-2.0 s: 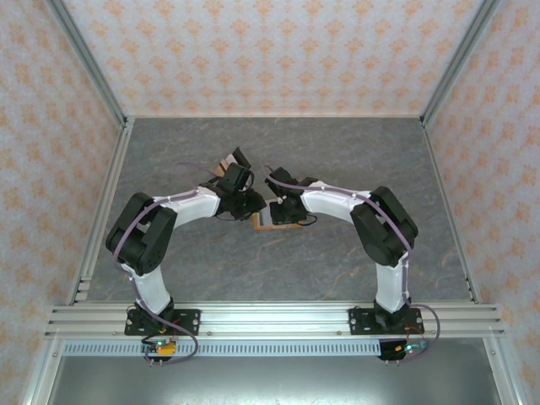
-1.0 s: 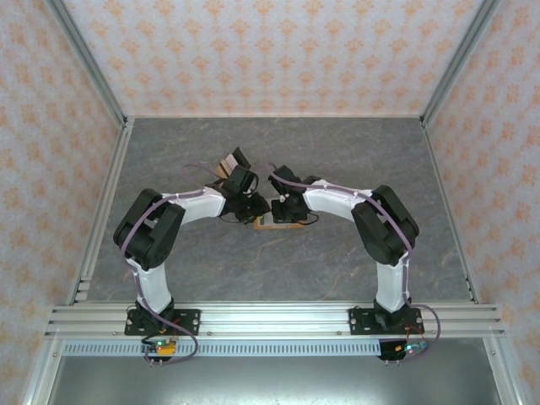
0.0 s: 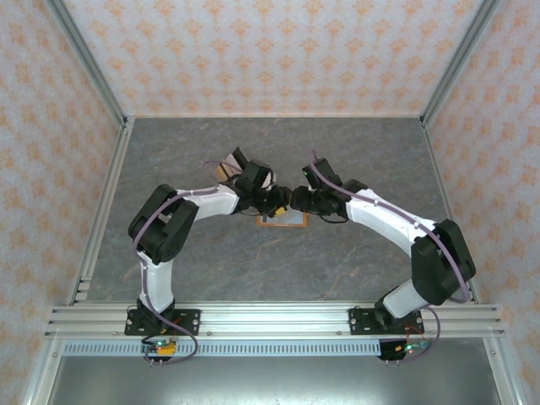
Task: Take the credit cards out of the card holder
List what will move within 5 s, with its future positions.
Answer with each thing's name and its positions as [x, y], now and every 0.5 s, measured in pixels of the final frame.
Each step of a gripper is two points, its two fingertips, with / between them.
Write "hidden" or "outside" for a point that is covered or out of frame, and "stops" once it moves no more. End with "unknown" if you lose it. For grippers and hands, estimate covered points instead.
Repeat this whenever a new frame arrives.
white card with black stripe: [270, 211] [270, 211] [270, 211] [270, 211] [270, 211] [271, 211] [273, 211] [274, 211] [285, 210] [281, 197] [277, 188]
robot's left gripper: [286, 209]/[295, 202] [284, 210]/[294, 203] [259, 202]/[264, 198] [260, 209]/[262, 208] [261, 210]/[262, 210] [261, 210]/[262, 210] [261, 210]/[262, 210] [261, 211]/[261, 210] [260, 211]/[263, 210] [256, 204]/[269, 195] [270, 194]/[278, 185]
robot's right gripper: [295, 201]/[307, 204] [296, 200]/[307, 203] [280, 208]/[285, 209] [273, 209]/[278, 210] [274, 211]/[279, 212] [275, 212]/[279, 214] [276, 210]/[277, 211] [281, 211]/[281, 211] [292, 213]/[292, 213] [290, 197]/[291, 197] [282, 189]/[282, 189]

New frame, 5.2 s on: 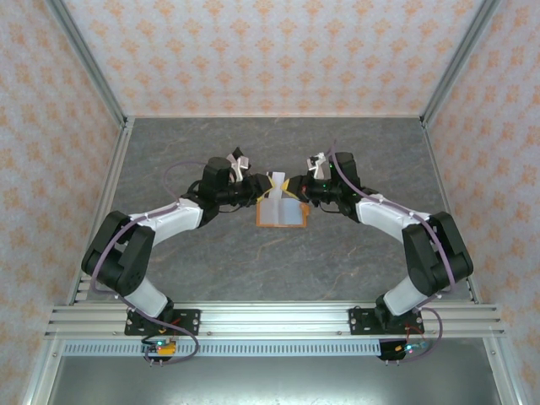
white card with black stripe: [276, 186] [260, 188] [234, 168] hidden hidden hidden hidden hidden [233, 164] stops
robot's left gripper: [271, 190]/[275, 185] [257, 190]/[257, 190] [222, 167]/[222, 167] [235, 161]/[235, 161] [230, 164]/[230, 164] [232, 162]/[232, 162] [229, 166]/[241, 163] [236, 181]/[252, 174] [256, 209]/[265, 205] [258, 216]/[266, 213] [262, 218]/[265, 216]
robot's right gripper: [283, 188]/[283, 188] [288, 190]/[301, 199] [296, 188]/[318, 196] [299, 188]/[323, 195] [299, 188]/[323, 195] [299, 189]/[324, 196] [299, 190]/[324, 197] [286, 203]/[306, 206] [292, 217]/[306, 220] [291, 216]/[305, 219] [292, 217]/[301, 219]

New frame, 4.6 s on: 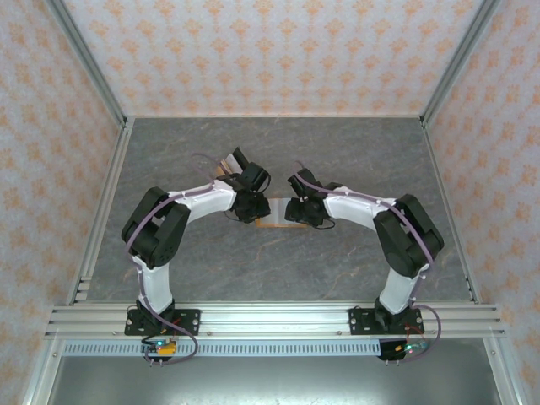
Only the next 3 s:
robot's left gripper: [259, 217]/[265, 214] [263, 217]/[265, 216] [272, 212]/[274, 211] [220, 184]/[244, 177] [146, 200]/[176, 187] [154, 193]/[184, 188] [161, 194]/[191, 190]
robot's right gripper: [291, 216]/[305, 218] [290, 217]/[299, 219] [289, 217]/[298, 218] [305, 173]/[333, 179] [373, 171]/[404, 184] [377, 189]/[406, 200] [369, 187]/[397, 194]

